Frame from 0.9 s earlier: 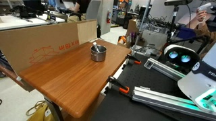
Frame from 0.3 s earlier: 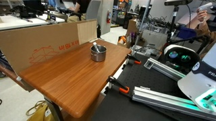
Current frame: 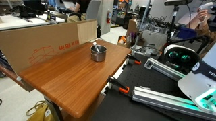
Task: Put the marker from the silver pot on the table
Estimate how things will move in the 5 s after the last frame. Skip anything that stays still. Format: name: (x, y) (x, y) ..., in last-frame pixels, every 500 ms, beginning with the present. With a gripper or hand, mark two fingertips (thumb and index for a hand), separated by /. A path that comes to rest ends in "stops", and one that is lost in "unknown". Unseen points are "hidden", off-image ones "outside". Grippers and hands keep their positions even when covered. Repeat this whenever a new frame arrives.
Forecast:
white VR controller: (205, 9) (203, 8) (202, 11) (204, 20) (206, 29) (208, 39) (208, 46) (206, 47) (203, 48) (202, 48) (201, 48)
human hand: (206, 10)/(202, 9) (204, 8)/(200, 8) (204, 12)/(199, 12) (205, 21)/(200, 22) (207, 30)/(202, 30) (209, 40)/(204, 41) (209, 47)/(205, 48) (207, 48)/(203, 49) (205, 49)/(201, 50) stops
gripper: outside outside outside outside (120, 10)/(116, 7) (113, 25)/(107, 24) (109, 38)/(102, 40) (107, 41)/(99, 44) (103, 42)/(93, 45) (101, 44)/(93, 47) (101, 44)/(95, 47)

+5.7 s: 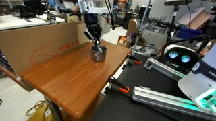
black and white marker: (99, 50) (100, 46) (102, 37) (107, 31) (107, 39) (105, 43) (104, 46) (104, 47) stops
white VR controller: (201, 48) (198, 43) (194, 38) (195, 43) (199, 47) hidden hidden hidden hidden hidden (199, 43)
human hand: (204, 49)/(198, 50) (199, 43)/(194, 44) (195, 41)/(190, 42) (196, 44)/(190, 46) (200, 49)/(196, 50) outside outside outside outside (203, 52)/(199, 53) (201, 44)/(196, 46)
gripper: (99, 44)/(97, 45) (98, 41)/(96, 42) (101, 28)/(98, 28) (106, 25)/(104, 24) (107, 34)/(104, 34) (104, 38)/(102, 39) (103, 42)/(100, 42) (104, 43)/(100, 44) (105, 40)/(97, 43) (105, 39)/(96, 42) (103, 35)/(94, 37)

